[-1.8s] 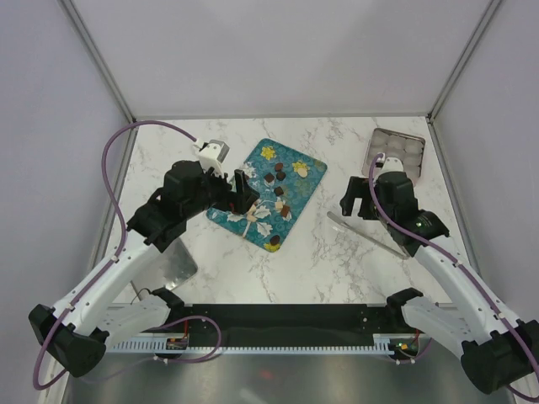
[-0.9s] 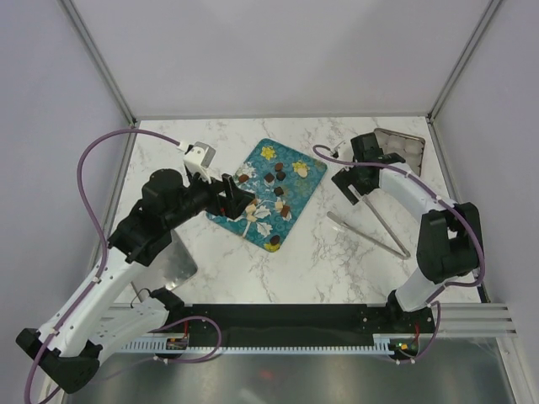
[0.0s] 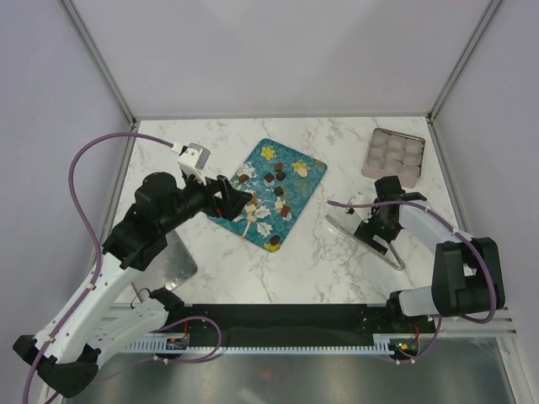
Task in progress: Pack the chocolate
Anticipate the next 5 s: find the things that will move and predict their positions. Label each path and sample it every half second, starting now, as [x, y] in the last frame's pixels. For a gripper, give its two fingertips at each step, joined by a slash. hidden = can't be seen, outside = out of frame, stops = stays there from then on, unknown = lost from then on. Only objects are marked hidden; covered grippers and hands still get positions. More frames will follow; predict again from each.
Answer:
metal tongs: [373, 235] [374, 238] [375, 241] [379, 237] [380, 237] [380, 237] [380, 237] [378, 235] [373, 211] [367, 165] [328, 135]
robot's right gripper: [377, 250]/[390, 229] [376, 250]/[389, 229] [379, 261]/[391, 239] [380, 243]/[394, 222] [382, 256]/[395, 235] [382, 260]/[396, 239] [380, 259]/[394, 239] [381, 258]/[394, 240] [378, 220]/[388, 209] [371, 182]/[381, 175] [332, 129]/[339, 127]

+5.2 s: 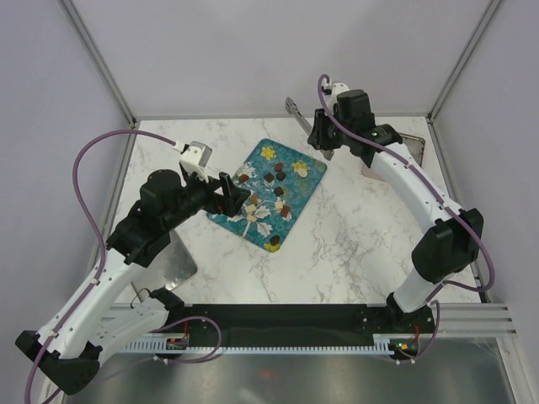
metal tongs: [308, 128] [282, 170] [304, 177] [309, 179] [312, 187] [312, 189] [315, 180] [335, 161] [369, 145] [387, 148] [406, 152]
robot's left gripper: [223, 181]/[249, 191] [214, 179]/[242, 186] [208, 176]/[238, 183] [209, 176]/[238, 183] [209, 176]/[238, 183] [209, 176]/[238, 183] [209, 176]/[238, 183] [210, 177]/[239, 184] [212, 177]/[241, 185] stops
robot's right gripper: [311, 139]/[317, 139] [283, 181]/[291, 179] [302, 191]/[318, 185] [309, 192]/[323, 187] [310, 199]/[321, 195] [311, 202]/[321, 199] [313, 202]/[320, 200] [332, 162]/[339, 162] [395, 145]/[402, 146] [405, 153]/[412, 155] [412, 155]/[418, 157]

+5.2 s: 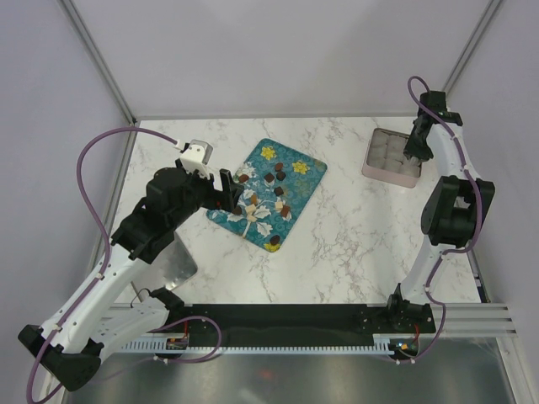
metal tongs: [414, 153] [414, 150] [380, 142] [327, 163] [302, 183] [299, 185] [298, 187] [299, 189] [302, 188] [312, 180] [335, 163]
dark round chocolate: [280, 176] [280, 176] [280, 176] [280, 176] [280, 176] [280, 176] [281, 176] [283, 175] [288, 173] [299, 167] [314, 153]
robot's right gripper: [411, 158]/[417, 161] [409, 158]/[419, 161] [399, 138]/[410, 141] [308, 187]/[318, 184] [298, 193]/[309, 189] [299, 196]/[310, 191] [297, 197]/[307, 193] [298, 198]/[307, 194] [301, 198]/[309, 195] [306, 192]/[314, 189] [335, 167]/[344, 166]

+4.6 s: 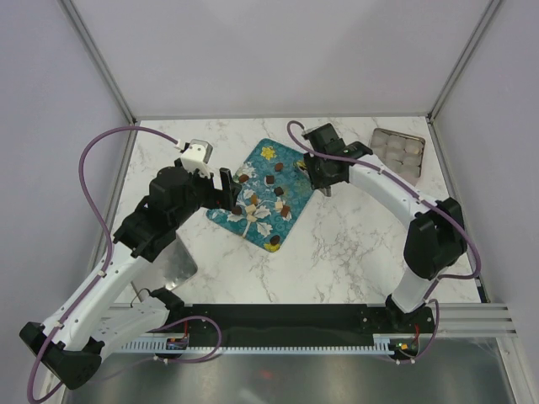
metal tongs: [314, 178] [349, 159] [400, 143] [400, 147] [397, 150] [396, 147] [349, 141] [301, 166] [295, 178] stops
dark round chocolate: [302, 166] [314, 153] hidden hidden hidden hidden hidden [394, 146] stops
robot's right gripper: [314, 186]/[321, 183] [356, 156]/[365, 156] [402, 140]/[411, 143] [397, 147]/[405, 149] [394, 151]/[404, 155] [393, 151]/[405, 154] [349, 145]/[361, 146] [296, 176]/[307, 173] [293, 187]/[304, 184] [291, 189]/[301, 186] [292, 189]/[300, 187]

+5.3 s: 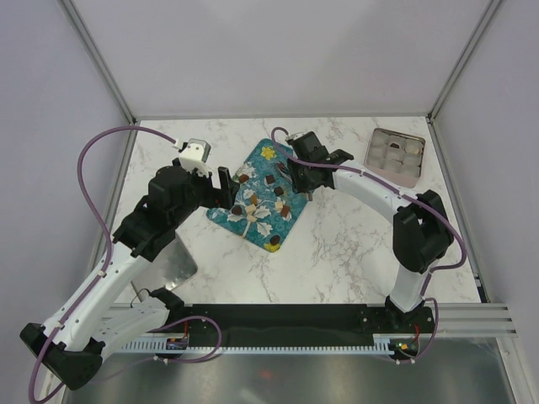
metal tongs: [295, 181] [339, 167] [383, 153] [383, 152] [382, 151] [384, 151] [357, 160] [322, 173] [288, 186] [283, 192] [283, 194]
brown rounded chocolate: [280, 166] hidden hidden hidden hidden [376, 141] stops
robot's right gripper: [295, 189]/[302, 187] [343, 164]/[351, 164] [381, 157]/[389, 158] [384, 153]/[393, 155] [378, 153]/[386, 155] [378, 152]/[388, 154] [378, 145]/[389, 147] [314, 178]/[324, 177] [285, 194]/[297, 191] [280, 201]/[291, 198] [283, 202]/[291, 200]

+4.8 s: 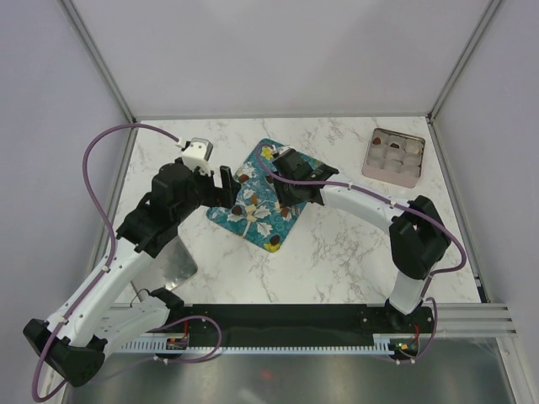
metal tongs: [282, 193] [284, 194] [330, 172] [367, 161] [379, 168] [377, 173] [375, 172] [343, 170] [310, 180] [291, 197] [293, 206]
brown square chocolate: [269, 179] [272, 179] [323, 155] hidden hidden hidden hidden hidden hidden [373, 165] [373, 165]
robot's right gripper: [281, 202]/[291, 198] [285, 201]/[292, 199] [322, 174]/[330, 174] [367, 167]/[376, 168] [376, 172]/[385, 174] [373, 177]/[383, 179] [371, 176]/[383, 178] [368, 169]/[380, 171] [301, 189]/[312, 187] [287, 206]/[298, 202] [291, 211]/[302, 208]

